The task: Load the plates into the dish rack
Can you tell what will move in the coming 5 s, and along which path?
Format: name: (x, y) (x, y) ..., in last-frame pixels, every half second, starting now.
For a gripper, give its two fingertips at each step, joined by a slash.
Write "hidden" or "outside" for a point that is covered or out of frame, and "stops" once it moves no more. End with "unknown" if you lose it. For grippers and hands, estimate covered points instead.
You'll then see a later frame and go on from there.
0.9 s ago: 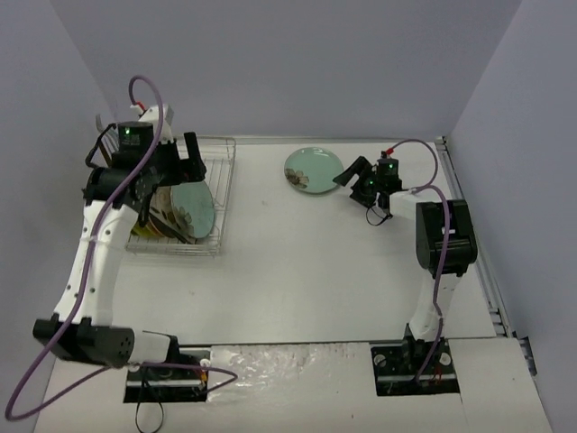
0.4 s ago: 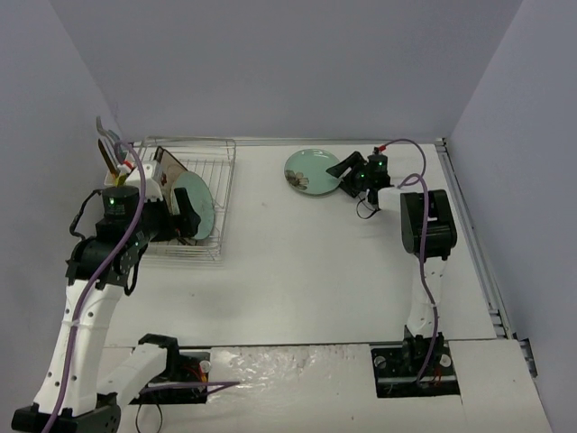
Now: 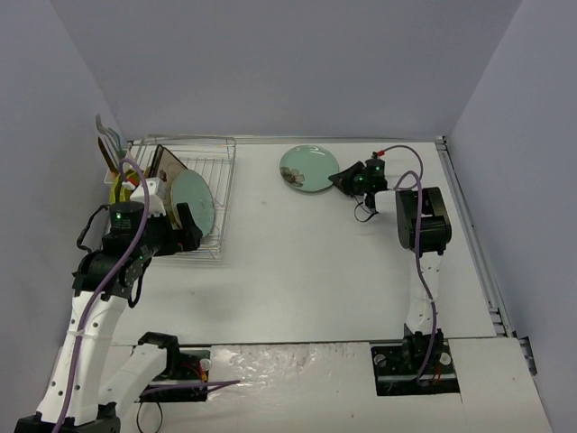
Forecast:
mint green flower plate: (309, 168) (317, 187) (312, 189) (310, 189) (310, 195) (280, 199) (213, 187) (195, 190) (204, 200) (204, 205) (204, 205)
robot's left gripper: (164, 236)/(200, 232) (188, 228)/(219, 220) (240, 205)/(269, 196) (273, 200)/(296, 191) (287, 193)/(289, 192) (265, 202)/(269, 201) (182, 171)/(187, 171) (180, 178)/(184, 179) (193, 192)/(197, 193) (174, 186)/(199, 189) (124, 190)/(168, 185)
robot's right gripper: (330, 180)/(331, 181) (339, 195)/(339, 197) (340, 196)/(341, 197) (340, 195)/(341, 196) (340, 201)/(341, 202) (338, 199)/(353, 209) (347, 203)/(366, 212) (351, 203)/(371, 213) (358, 201)/(377, 212) (361, 195)/(381, 204) (366, 169)/(395, 172)

